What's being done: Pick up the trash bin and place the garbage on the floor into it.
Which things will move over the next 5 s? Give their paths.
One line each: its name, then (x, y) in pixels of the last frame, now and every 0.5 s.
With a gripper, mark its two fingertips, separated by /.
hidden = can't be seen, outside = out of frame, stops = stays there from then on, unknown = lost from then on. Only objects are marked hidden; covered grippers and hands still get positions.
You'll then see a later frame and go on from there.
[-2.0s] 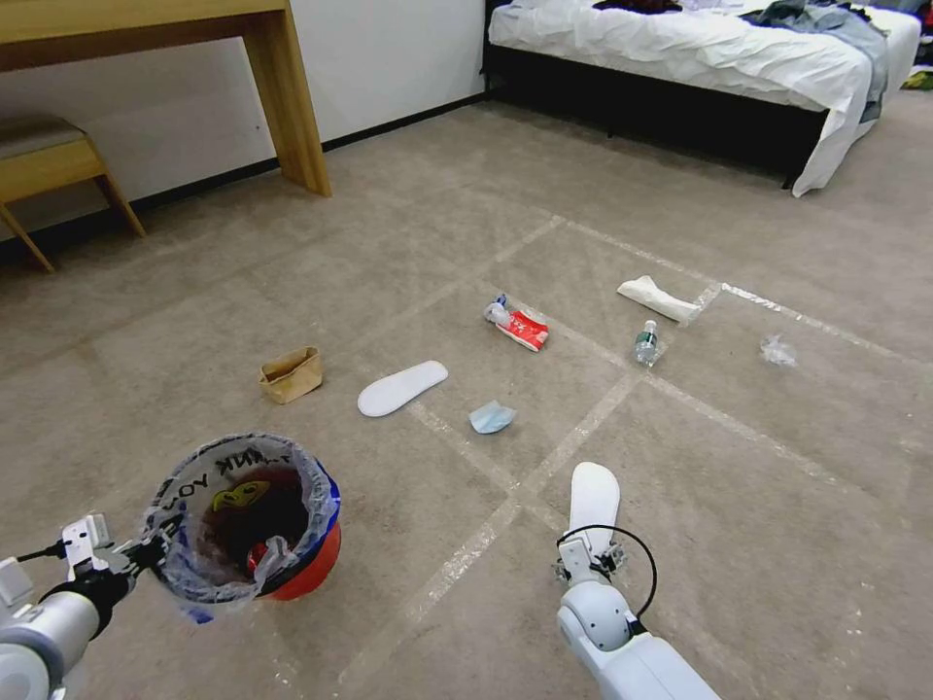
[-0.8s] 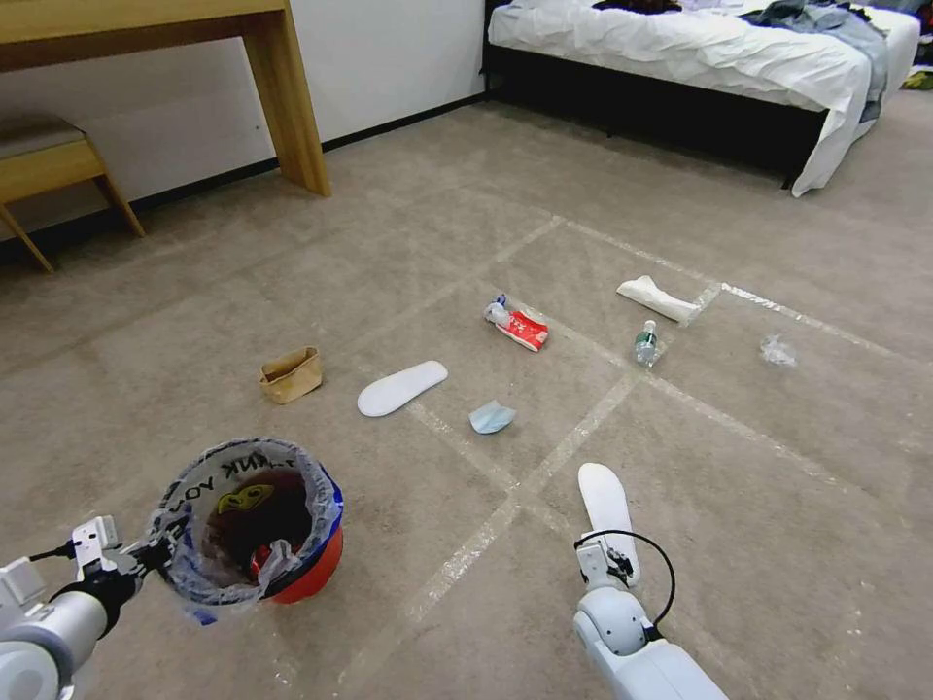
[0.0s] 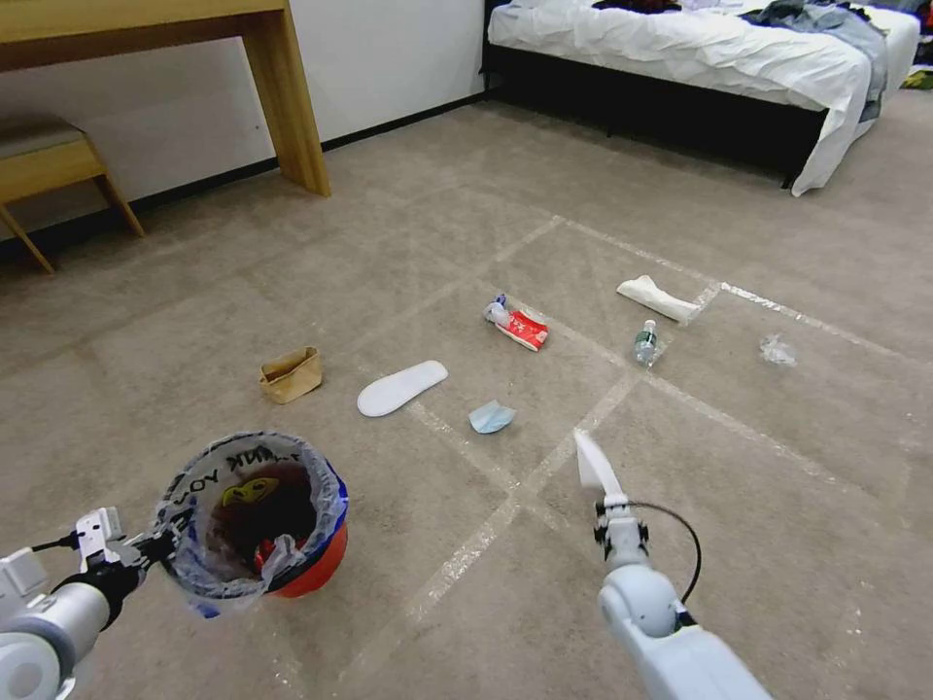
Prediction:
red trash bin with plastic liner: (254, 518) (277, 506) (284, 503) (281, 499) (278, 497) (278, 496) (277, 493) stops
white slipper: (601, 480) (535, 334) (385, 214) (288, 249) (240, 292) (251, 331) (240, 354) (228, 385) (237, 415) (253, 447) (262, 467)
robot's left gripper: (187, 514)/(188, 513) (212, 500)/(213, 500) (219, 494)/(220, 493) (218, 489)/(219, 489) (212, 486)/(213, 485) stops
robot's right gripper: (616, 509)/(616, 509) (552, 373)/(552, 373) (430, 298)/(429, 298) (325, 318)/(325, 318) (298, 388)/(298, 388) (316, 398)/(316, 398) (302, 420)/(301, 420) (294, 448)/(294, 448) (300, 465)/(299, 465) (311, 460)/(303, 467) (331, 449)/(293, 485)

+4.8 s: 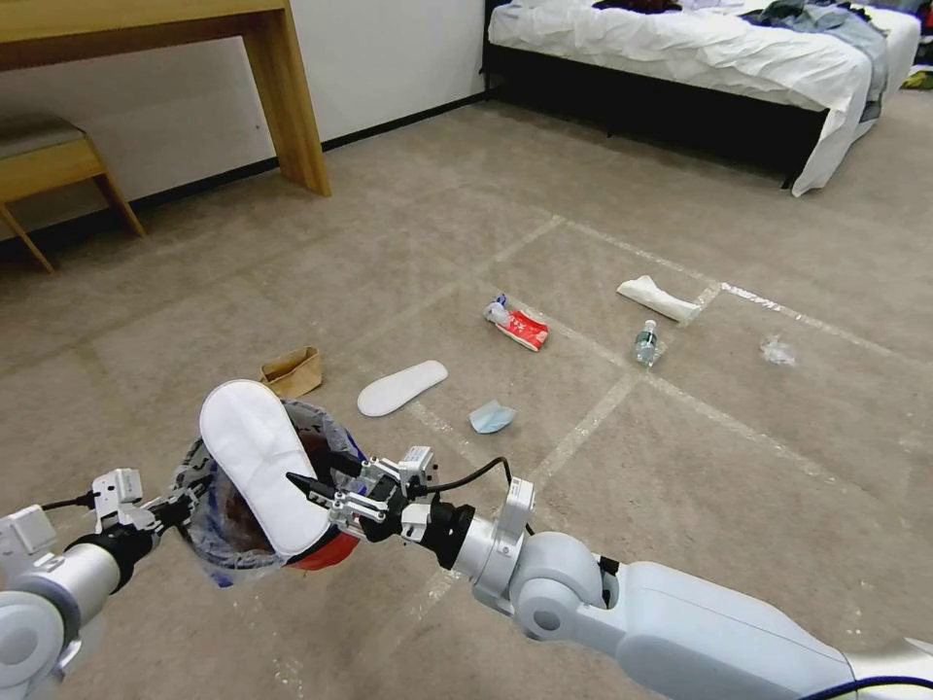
red trash bin with plastic liner: (273, 489) (273, 489) (271, 489) (266, 492) (249, 500) (250, 501) (251, 500) (253, 503) (246, 505) (239, 505) (238, 505)
white slipper: (262, 467) (263, 469) (264, 470) (258, 471) (241, 479) (242, 481) (241, 480) (243, 481) (238, 483) (231, 484) (230, 484)
light blue face mask: (491, 417) (491, 417) hidden hidden (491, 417) (491, 417) (491, 417) (491, 417) (492, 438) (493, 465) (494, 493)
robot's left gripper: (208, 479)/(209, 479) (209, 482)/(210, 482) (208, 483)/(209, 482) (204, 483)/(205, 483) (180, 496)/(182, 496) (180, 499)/(181, 498) (177, 497)/(178, 496) (184, 501)/(185, 500) (177, 505)/(178, 505) stops
robot's right gripper: (324, 451)/(298, 477) (333, 437)/(290, 477) (339, 389)/(294, 426) (417, 265)/(373, 289) (650, 177)/(581, 192) (865, 258)/(757, 264) (801, 351)/(705, 350) (768, 368)/(679, 370) (756, 368)/(670, 370) (748, 369)/(663, 371) (745, 371)/(661, 374)

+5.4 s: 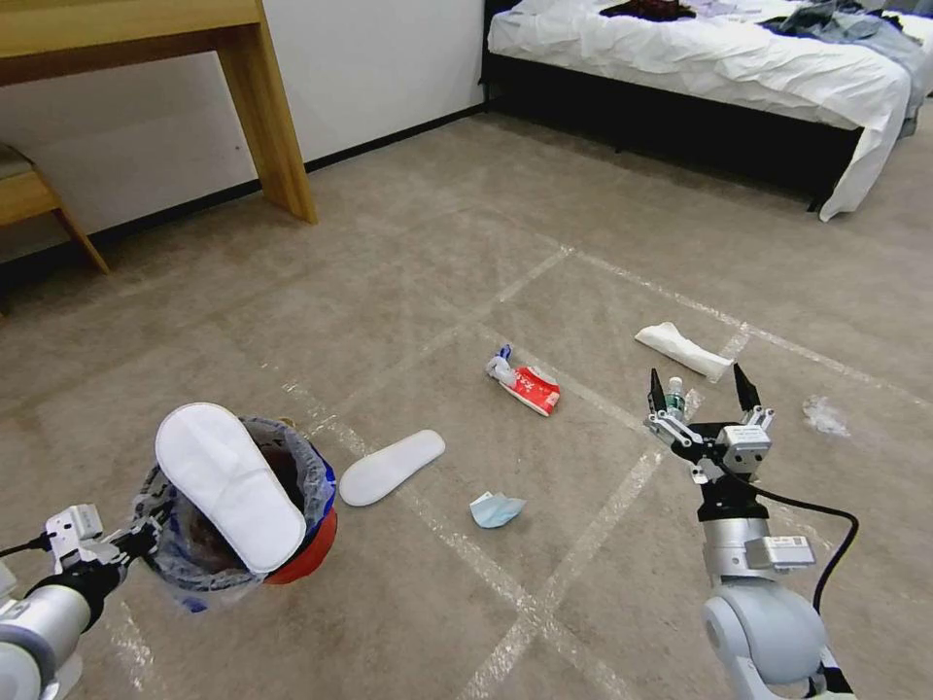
red trash bin with plastic liner: (236, 506) (236, 509) (236, 509) (239, 512) (238, 517) (237, 522) (231, 531) (227, 536) stops
white slipper: (229, 486) (229, 489) (230, 487) (232, 490) (232, 496) (231, 502) (227, 509) (222, 514) stops
robot's left gripper: (168, 505)/(169, 505) (168, 509)/(169, 508) (169, 507)/(170, 507) (171, 511)/(172, 510) (175, 508)/(176, 508) (168, 522)/(169, 521) (162, 533)/(163, 532) (157, 537)/(158, 537) stops
robot's right gripper: (739, 369)/(657, 373) (733, 373)/(651, 377) (727, 371)/(647, 376) (663, 350)/(595, 364) (594, 442)/(542, 465) (557, 502)/(520, 537) (536, 507)/(505, 545) (521, 503)/(491, 540) (504, 503)/(474, 537) (495, 507)/(477, 529) (497, 518)/(495, 520)

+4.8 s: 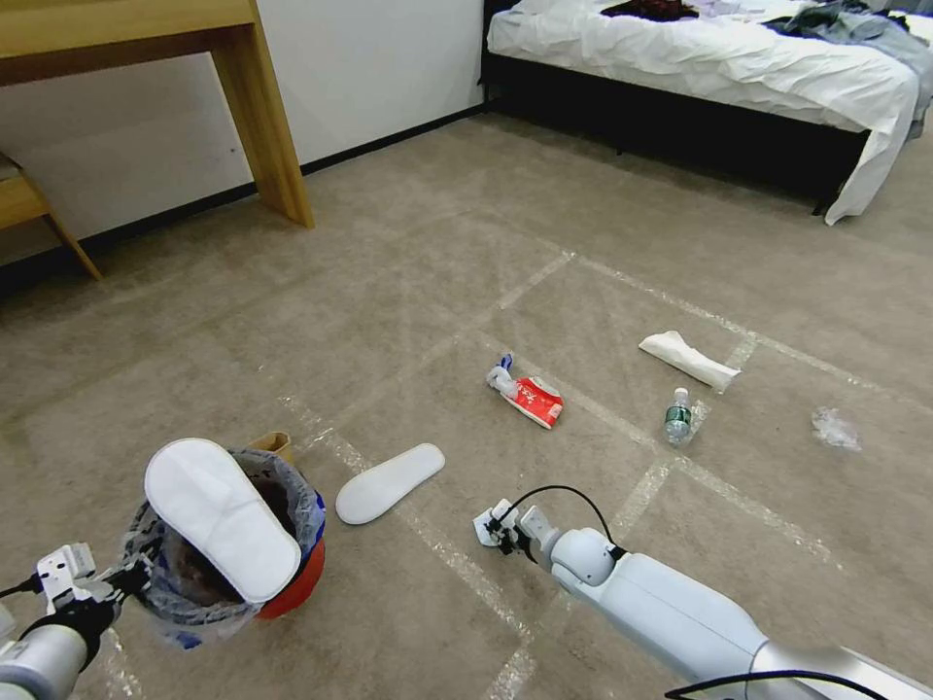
red trash bin with plastic liner: (226, 541) (227, 540) (231, 534) (244, 524) (251, 522) (255, 519) (252, 511) (253, 506) (256, 503) stops
white slipper: (220, 519) (222, 517) (227, 513) (240, 505) (249, 503) (252, 500) (248, 491) (250, 486) (253, 486) stops
light blue face mask: (497, 528) (506, 510) (502, 446) (463, 361) (362, 351) (241, 427) (269, 486) (274, 491) (277, 487) (276, 493) (280, 497)
robot's left gripper: (157, 542)/(158, 542) (158, 541)/(159, 540) (159, 536)/(160, 535) (175, 524)/(176, 524) (183, 519)/(184, 518) (187, 514)/(188, 514) (183, 505)/(184, 505) (183, 500)/(185, 499) (190, 500)/(191, 500) stops
robot's right gripper: (495, 514)/(486, 524) (503, 506)/(503, 506) (503, 450)/(503, 450) (474, 343)/(474, 343) (349, 311)/(349, 311) (233, 403)/(233, 403) (260, 463)/(260, 464) (268, 468)/(267, 469) (268, 462)/(268, 462) (270, 463)/(270, 463) (269, 475)/(269, 475)

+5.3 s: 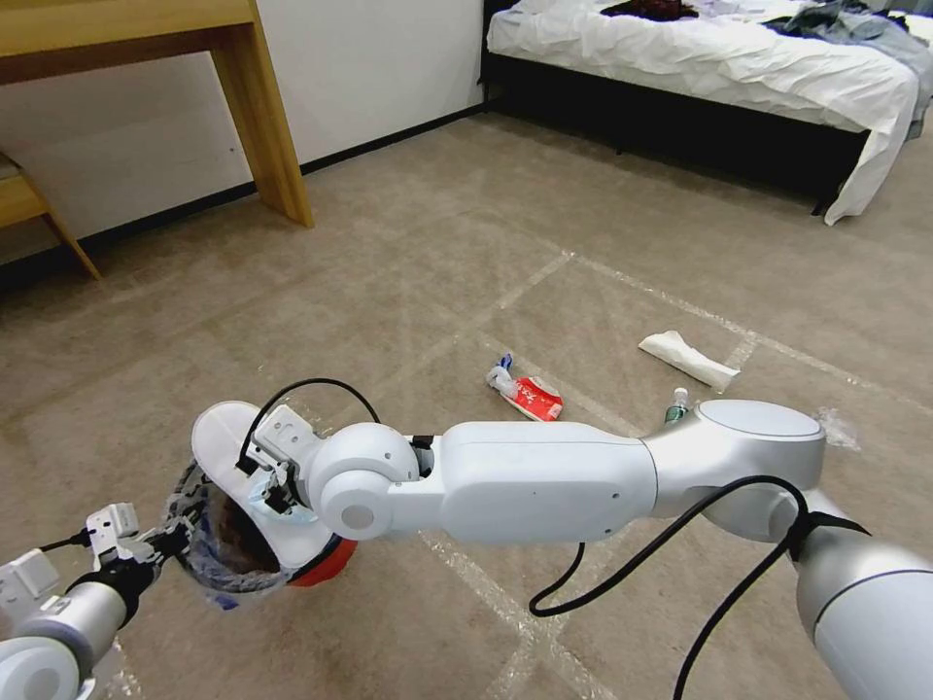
white slipper: (262, 484) (265, 480) (261, 484) (264, 496) (267, 504) stops
light blue face mask: (283, 499) (294, 490) (287, 498) (289, 500) (287, 505) (280, 514) (278, 520) (274, 519) (268, 524) (253, 537) (255, 540)
robot's right gripper: (278, 472)/(278, 472) (292, 465)/(292, 465) (282, 473)/(281, 474) (282, 470)/(282, 470) (283, 476)/(283, 476) (280, 471)/(263, 490) (297, 453)/(249, 506) (297, 440)/(245, 499) (296, 445)/(242, 503) (279, 463)/(220, 519) (278, 462)/(219, 517)

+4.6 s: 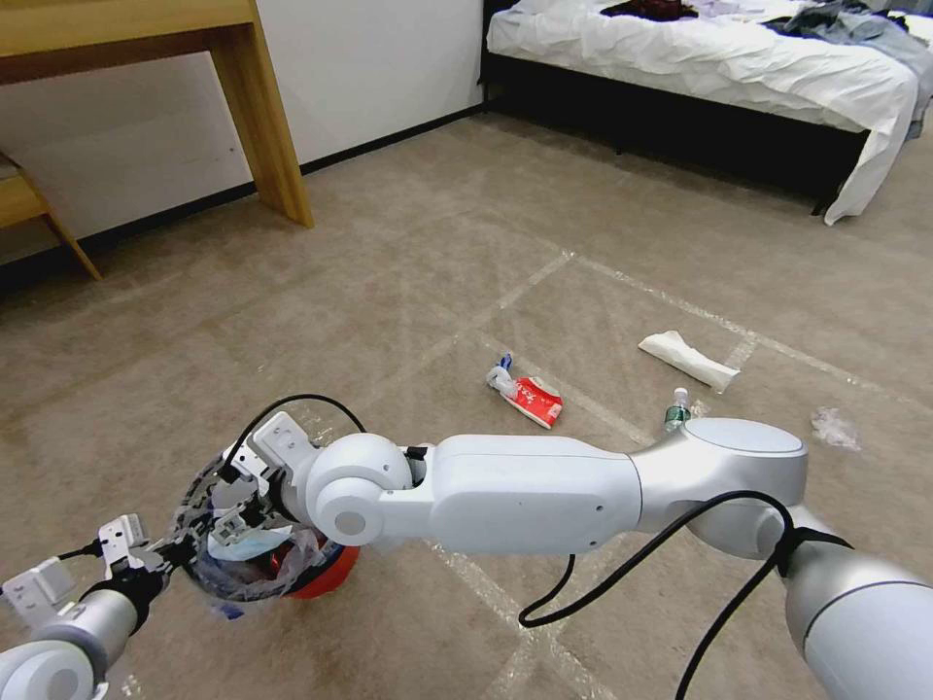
red trash bin with plastic liner: (268, 516) (268, 516) (266, 518) (264, 519) (258, 520) (245, 517) (234, 517) stops
white slipper: (267, 506) (267, 506) (265, 505) (264, 505) (258, 503) (245, 497) (234, 495) (228, 500) (230, 493) stops
light blue face mask: (249, 540) (257, 540) (270, 547) (283, 554) (279, 556) (266, 551) (256, 550) (250, 554) (253, 546) stops
robot's left gripper: (205, 517)/(206, 517) (205, 517)/(207, 516) (204, 518)/(205, 517) (202, 519)/(203, 519) (193, 519)/(194, 519) (181, 512)/(182, 512) (164, 514)/(166, 513) stops
robot's right gripper: (276, 463)/(217, 519) (285, 462)/(227, 517) (295, 465)/(239, 518) (298, 453)/(240, 507) (344, 406)/(286, 453) (490, 246)/(425, 260) (671, 208)/(606, 212) (766, 312)/(688, 320) (777, 349)/(696, 349) (762, 354)/(682, 351) (760, 354)/(681, 350)

